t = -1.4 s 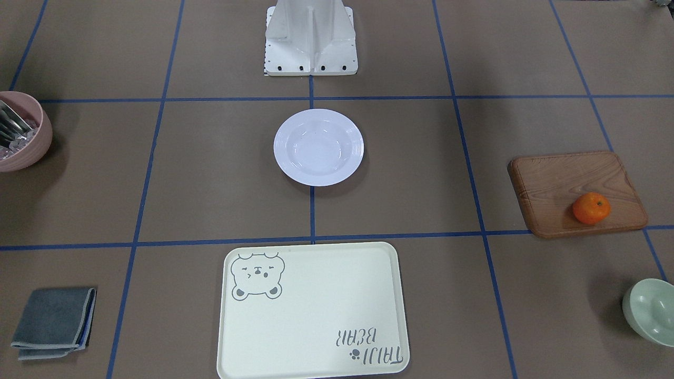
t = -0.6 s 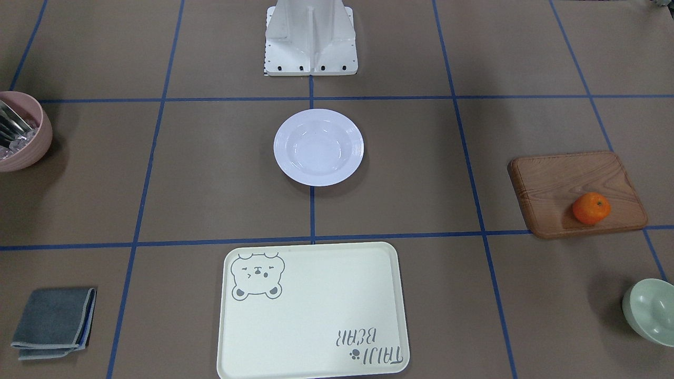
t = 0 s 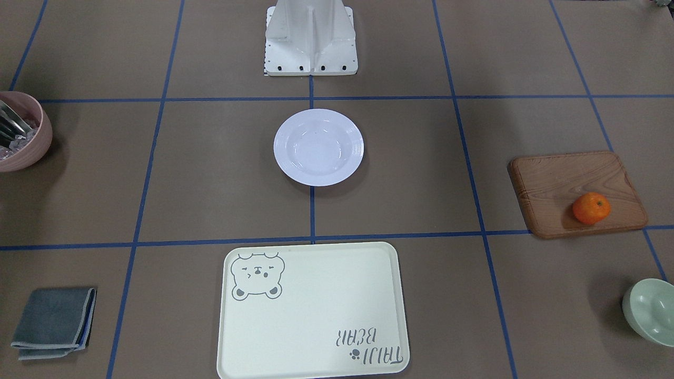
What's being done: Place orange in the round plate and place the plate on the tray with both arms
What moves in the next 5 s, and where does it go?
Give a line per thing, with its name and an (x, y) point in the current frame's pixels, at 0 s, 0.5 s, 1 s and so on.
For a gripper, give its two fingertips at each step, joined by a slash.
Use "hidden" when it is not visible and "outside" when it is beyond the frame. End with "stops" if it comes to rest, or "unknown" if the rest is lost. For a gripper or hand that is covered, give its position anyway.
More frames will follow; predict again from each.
orange: (591, 208) (591, 208) (591, 208) (591, 208) (591, 208) (591, 208) (580, 203) (567, 197) (554, 191) (448, 166) (362, 146)
robot's left gripper: outside outside outside outside/(644, 161) (649, 186)/(610, 183) (620, 204)/(582, 201) (608, 210)/(573, 207) (594, 209)/(566, 206) (566, 191)/(536, 190) (455, 162)/(425, 167) (373, 141)/(345, 148)
robot's right gripper: outside outside outside (71, 164)/(24, 178) (104, 161)/(59, 173) (105, 162)/(60, 173) (104, 163)/(59, 174) (105, 163)/(60, 174) (107, 162)/(62, 174) (121, 162)/(79, 172) (155, 166)/(120, 168)

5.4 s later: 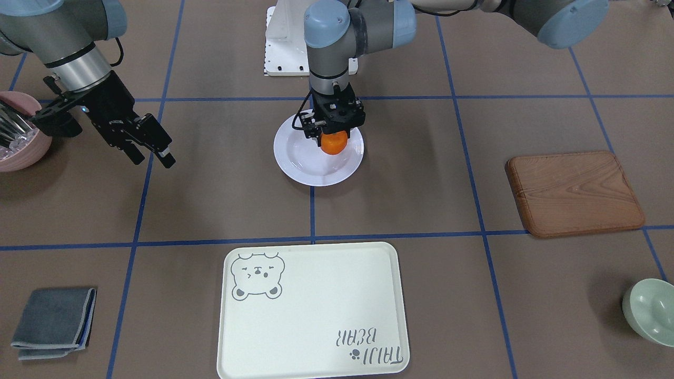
orange: (333, 140) (321, 142) (313, 143) (313, 143) (313, 143) (313, 143) (313, 143) (313, 143) (314, 148) (317, 156) (324, 169)
round white plate: (318, 147) (318, 147) (318, 147) (318, 147) (318, 147) (318, 147) (318, 147) (318, 147) (320, 150) (323, 155) (325, 163)
robot's left gripper: (343, 138)/(318, 145) (329, 141)/(304, 147) (331, 141)/(297, 147) (391, 136)/(352, 140) (518, 157)/(474, 160) (660, 170)/(608, 166) outside outside outside outside outside
robot's right gripper: (173, 165)/(144, 162) (182, 163)/(153, 159) (198, 158)/(169, 157) (228, 144)/(203, 142) (261, 121)/(241, 120) (287, 110)/(268, 109) (297, 115)/(280, 114) (298, 131)/(283, 129) (299, 137)/(292, 135) (298, 138)/(295, 138) (292, 149)/(291, 149)

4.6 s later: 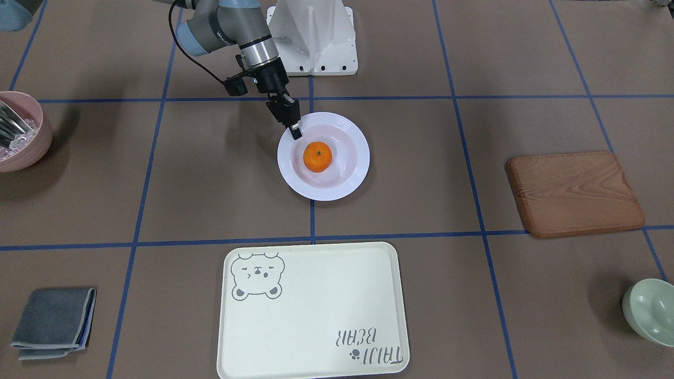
orange: (317, 157) (325, 171) (334, 185) (344, 247) (342, 295) (330, 320) (321, 338) stops
round white plate: (323, 156) (325, 164) (327, 172) (339, 231) (339, 279) (328, 306) (320, 324) stops
robot's right gripper: (298, 139)/(295, 138) (291, 149)/(290, 149) (292, 153)/(292, 153) (305, 198)/(305, 198) (302, 272)/(302, 271) (290, 286)/(289, 284) (312, 245)/(290, 236) (268, 233)/(228, 226) (116, 231)/(64, 236) outside outside

